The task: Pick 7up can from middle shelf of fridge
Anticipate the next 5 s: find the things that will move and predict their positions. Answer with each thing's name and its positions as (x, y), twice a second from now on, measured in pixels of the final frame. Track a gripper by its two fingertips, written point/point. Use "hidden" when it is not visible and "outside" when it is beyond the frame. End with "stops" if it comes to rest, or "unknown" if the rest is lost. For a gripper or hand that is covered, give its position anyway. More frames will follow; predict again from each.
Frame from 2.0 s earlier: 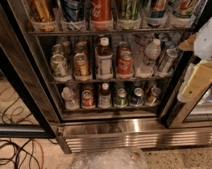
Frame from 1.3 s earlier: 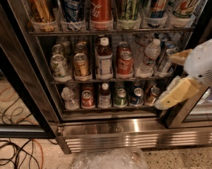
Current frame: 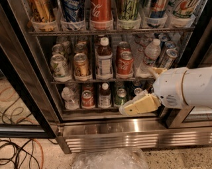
robot gripper with yellow fingers: (120, 111)/(149, 69) (113, 110)/(145, 74) (114, 107)/(149, 78) (120, 104)/(159, 82) (124, 103)/(164, 85) (123, 103)/(163, 85) (115, 105)/(156, 85) (107, 108)/(148, 85) (99, 112)/(141, 85) (88, 114)/(131, 87) (77, 116)/(121, 88)

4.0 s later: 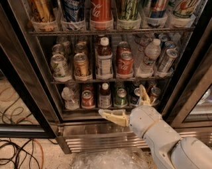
robot gripper with yellow fingers: (99, 112)/(141, 85) (88, 114)/(131, 87) (77, 116)/(121, 88) (78, 115)/(122, 88) (77, 115)/(119, 87) (70, 115)/(113, 86) (64, 113)/(106, 83) (57, 109)/(100, 80) (54, 100)/(94, 73) (52, 99)/(92, 72) (53, 97)/(90, 72)

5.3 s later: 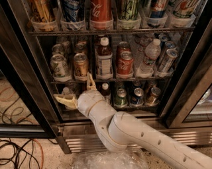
robot gripper with yellow fingers: (54, 95)/(88, 73) (55, 93)/(86, 74) (55, 91)/(84, 73) (55, 89)/(82, 72) (55, 86)/(79, 71) (51, 85)/(76, 70) (48, 84)/(72, 70) (47, 79)/(71, 67) (48, 76)/(70, 64) (47, 72)/(69, 61) (46, 69)/(68, 60)

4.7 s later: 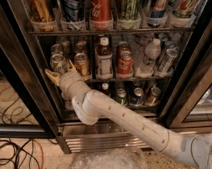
white and green 7up can: (59, 66) (59, 66) (59, 66) (60, 66) (58, 64) (56, 59) (54, 58) (55, 60) (58, 64) (63, 69) (67, 74)
white and green 7up can: (59, 55) (58, 55) (57, 54) (57, 54) (57, 54) (58, 55) (59, 56) (60, 57) hidden (59, 65) (59, 66)
silver and white soda can: (64, 46) (64, 46) (64, 46) (64, 46) (64, 46) (64, 46) (64, 47) (63, 49) (63, 52) (62, 54) (62, 55)
robot gripper with yellow fingers: (45, 70)/(69, 60) (47, 68)/(68, 60) (48, 67)/(67, 59) (50, 67)/(67, 59) (47, 65)/(65, 57) (44, 62)/(63, 53) (43, 62)/(62, 52) (43, 64)/(62, 54) (45, 69)/(64, 58) (50, 75)/(69, 63) (55, 81)/(73, 67)

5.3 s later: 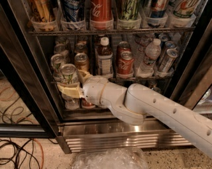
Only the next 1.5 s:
white and green 7up can: (70, 77) (75, 82) (79, 87) (83, 93)
robot gripper with yellow fingers: (58, 85)/(76, 70) (63, 90)/(80, 75) (68, 96)/(85, 80) (71, 102)/(89, 85)

